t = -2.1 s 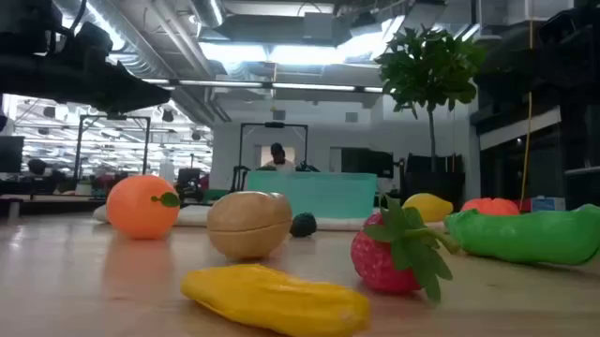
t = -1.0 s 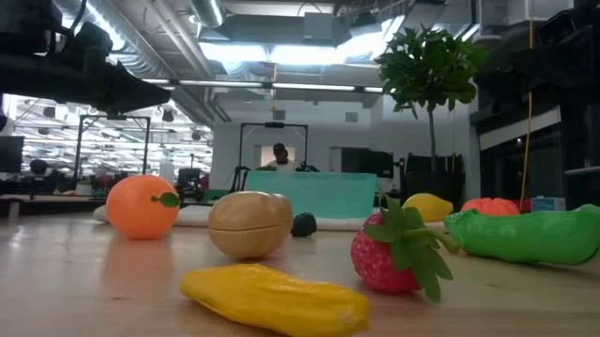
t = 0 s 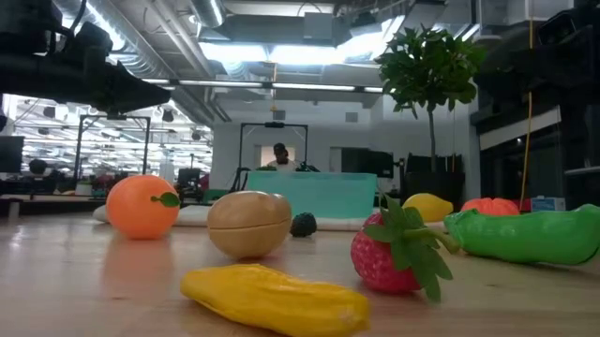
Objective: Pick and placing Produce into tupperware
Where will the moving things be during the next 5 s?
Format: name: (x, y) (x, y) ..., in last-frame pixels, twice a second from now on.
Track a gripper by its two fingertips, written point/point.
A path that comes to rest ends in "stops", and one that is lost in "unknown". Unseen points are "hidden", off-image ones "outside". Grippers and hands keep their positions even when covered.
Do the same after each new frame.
robot's left gripper: (170, 101)/(170, 97) (170, 101)/(170, 97) (170, 101)/(170, 97) (170, 101)/(170, 97) (165, 71)/(158, 66) (166, 74)/(159, 67) (188, 78)/(183, 71) (206, 94)/(202, 89) (207, 103)/(205, 100) (207, 108)/(203, 106) (207, 109)/(204, 107)
robot's right gripper: (513, 58)/(478, 78) (513, 58)/(478, 78) (513, 57)/(478, 78) (492, 67)/(468, 85) (487, 73)/(464, 92) (481, 43)/(459, 64) (454, 44)/(437, 64) (448, 56)/(434, 75) (438, 94)/(430, 107) (445, 126)/(433, 140) (447, 139)/(434, 152)

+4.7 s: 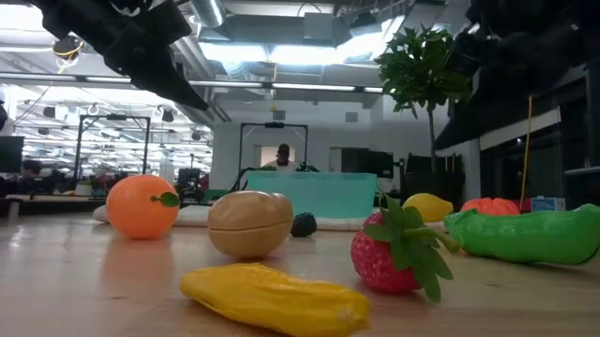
yellow toy lemon: (427, 208) (427, 208) (427, 208) (427, 208) (427, 208) (427, 208) (427, 208) (423, 199) (405, 150) (383, 91) (382, 92)
robot's right gripper: (449, 137)/(437, 150) (442, 140)/(432, 152) (436, 165)/(430, 175) (438, 188)/(428, 191) (428, 212)/(420, 210) (420, 229)/(412, 225) (420, 229)/(414, 226) (419, 223)/(413, 221) (386, 168)/(384, 171) (371, 93)/(372, 101) (377, 69)/(371, 81)

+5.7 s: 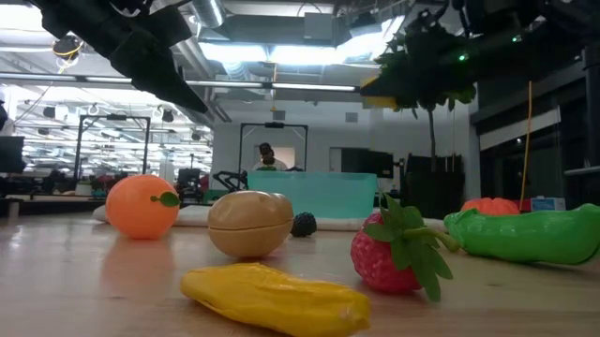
yellow toy lemon: (381, 93) (357, 97) (334, 101) (329, 116) (329, 130) (324, 141) (319, 166) (320, 177) hidden hidden hidden
robot's right gripper: (362, 94)/(368, 101) (333, 114)/(341, 119) (317, 106)/(324, 110) (316, 124)/(318, 128) (326, 140)/(325, 144) (320, 145)/(319, 148) (312, 178)/(311, 180) (310, 197)/(309, 199) (310, 200)/(309, 202) (312, 202)/(313, 203) (307, 183)/(309, 187)

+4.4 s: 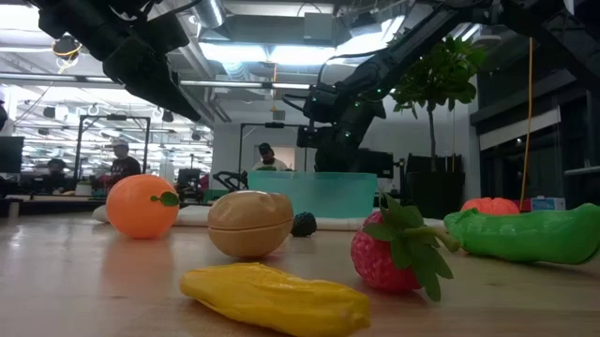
robot's left gripper: (199, 119)/(197, 118) (200, 119)/(197, 118) (200, 119)/(197, 119) (201, 118)/(198, 118) (201, 114)/(197, 113) (190, 103)/(174, 96) (160, 89)/(148, 77) (152, 92)/(147, 74) (105, 119)/(120, 114) (114, 124)/(129, 120) (143, 133)/(165, 126)
robot's right gripper: (312, 202)/(313, 203) (310, 196)/(312, 199) (306, 139)/(307, 146) (333, 117)/(333, 125) (363, 116)/(360, 125) (362, 93)/(358, 106) (388, 69)/(381, 87) (392, 82)/(388, 95) (393, 86)/(390, 99) stops

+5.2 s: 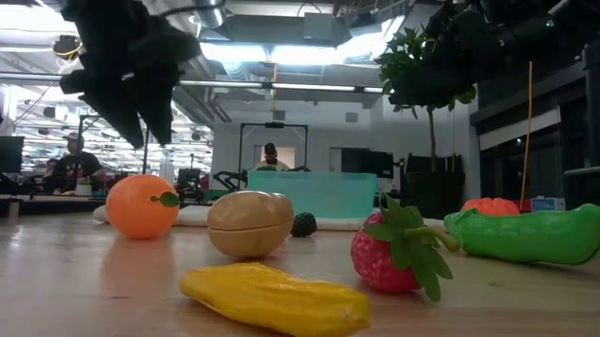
yellow toy pineapple: hidden hidden hidden hidden hidden hidden (164, 202) (163, 201) (181, 134) (199, 45) (220, 45)
robot's left gripper: (143, 149)/(165, 146) (145, 167)/(169, 165) (142, 174)/(168, 172) (131, 197)/(159, 197) (126, 216)/(154, 215) (142, 214)/(169, 212) (147, 213)/(165, 212) (146, 210)/(163, 209) (173, 139)/(186, 130) (194, 62)/(201, 51) (232, 61)/(234, 47)
robot's right gripper: (394, 88)/(391, 102) (395, 90)/(391, 103) (395, 92)/(391, 104) (395, 92)/(391, 104) (395, 92)/(391, 104) (395, 92)/(391, 104) (395, 92)/(391, 104) (395, 92)/(391, 104) (388, 94)/(385, 106) (385, 78)/(381, 92) (383, 49)/(375, 68)

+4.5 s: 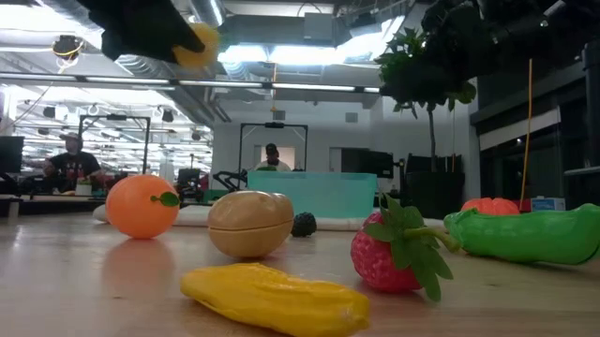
yellow toy pineapple: (199, 45) (220, 45) (242, 46) (250, 52) (250, 63) (281, 83) (300, 106) (298, 108) (300, 135) (304, 168) (305, 175)
robot's left gripper: (194, 62)/(201, 51) (232, 61)/(234, 47) (252, 59)/(249, 45) (256, 68)/(254, 56) (254, 78)/(257, 67) (283, 100)/(288, 93) (300, 120)/(305, 114) (291, 119)/(294, 113) (292, 152)/(296, 149) (295, 182)/(299, 179) (297, 183)/(303, 181)
robot's right gripper: (385, 78)/(381, 92) (383, 49)/(375, 68) (427, 45)/(406, 67) (431, 61)/(410, 81) (431, 61)/(410, 82) (431, 61)/(410, 84) (431, 71)/(411, 93) (431, 78)/(411, 99) stops

